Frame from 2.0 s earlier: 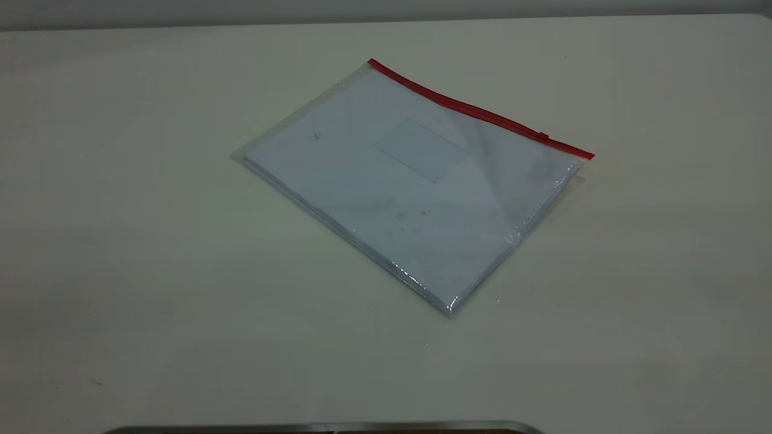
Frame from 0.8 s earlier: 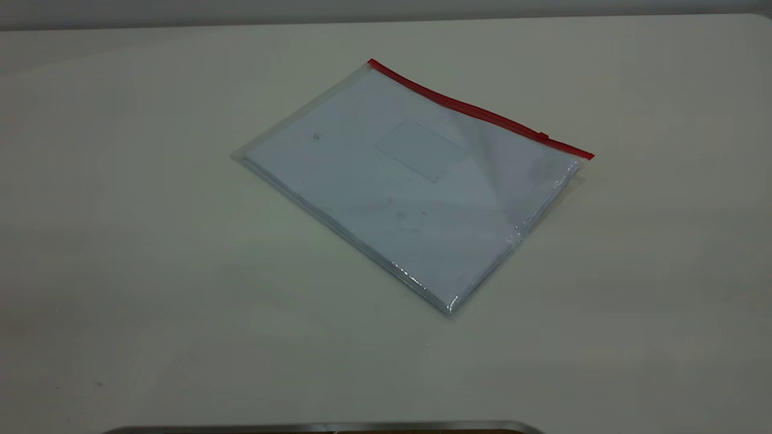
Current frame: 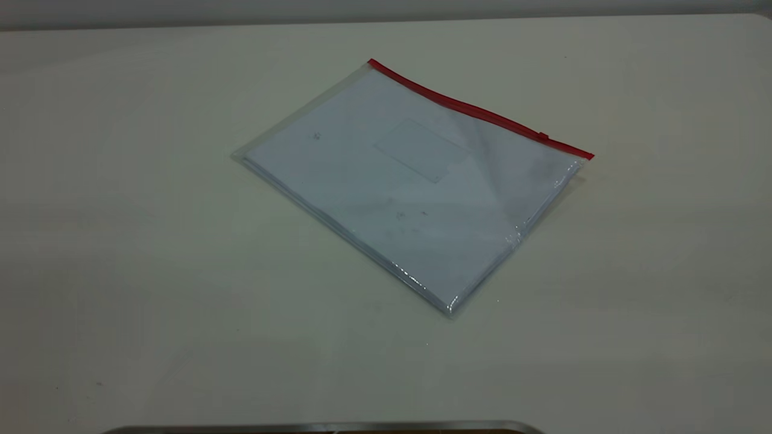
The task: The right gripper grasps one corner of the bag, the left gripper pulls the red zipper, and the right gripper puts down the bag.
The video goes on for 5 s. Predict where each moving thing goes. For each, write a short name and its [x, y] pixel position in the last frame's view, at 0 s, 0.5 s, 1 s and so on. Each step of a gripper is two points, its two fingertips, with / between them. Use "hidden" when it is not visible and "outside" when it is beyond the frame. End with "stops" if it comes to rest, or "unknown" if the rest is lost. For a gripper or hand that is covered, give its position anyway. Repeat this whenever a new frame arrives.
clear document bag with red zipper: [414, 181] [414, 181] [414, 181] [414, 181] [414, 181] [414, 181] [414, 181] [407, 189] [393, 207] [378, 226] [357, 228]
robot's left gripper: outside outside outside outside outside outside outside outside outside outside/[300, 20] [379, 53]/[391, 77]
robot's right gripper: outside outside outside [607, 104]/[647, 122] [547, 174]/[579, 188] [552, 168]/[582, 182] [573, 156]/[603, 170] [557, 159]/[584, 174] [520, 145]/[523, 147] [486, 131]/[486, 131] [445, 130]/[445, 129]

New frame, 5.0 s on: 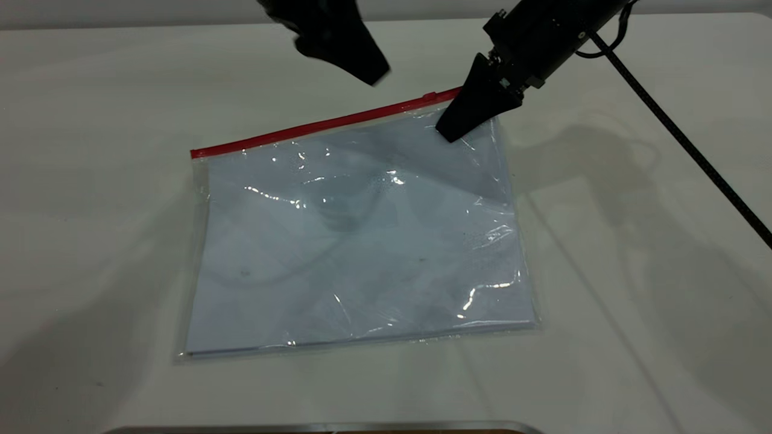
clear document bag with red zipper: [357, 228] [352, 227] [349, 227] [346, 227] [346, 227] [346, 227] [347, 227] [347, 227] [381, 212] [450, 194] [491, 186]
robot's left gripper: [373, 48]/[385, 72] [410, 69]/[423, 91] [417, 78]/[428, 97] [424, 64]/[437, 82] [425, 63]/[438, 81] [430, 75]/[441, 89] [436, 79]/[441, 85] [438, 86]/[439, 88] [413, 87]/[414, 89] [345, 92]/[346, 94] [316, 103]/[317, 105]
robot's right gripper: [446, 131]/[446, 130] [440, 127]/[440, 127] [438, 126]/[438, 126] [436, 126]/[436, 125] [436, 126]/[436, 125] [436, 126]/[436, 125] [436, 126]/[436, 125] [436, 126]/[436, 125] [470, 109]/[470, 109] [546, 85]/[546, 85] [583, 77]/[584, 77]

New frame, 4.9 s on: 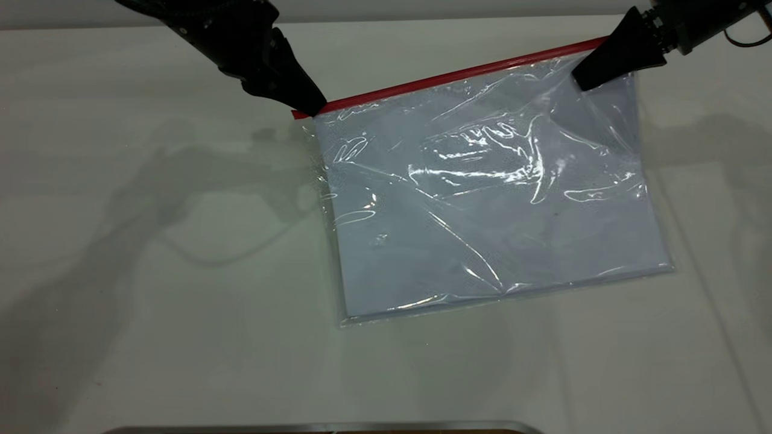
clear document bag with red zipper: [490, 186] [494, 188] [492, 213] stops
robot's left gripper: [317, 102]/[318, 104] [312, 102]/[315, 107] outside/[301, 2] outside outside outside outside outside outside outside outside
robot's right gripper: [582, 78]/[582, 78] [585, 73]/[588, 75] outside outside outside outside outside outside outside outside outside

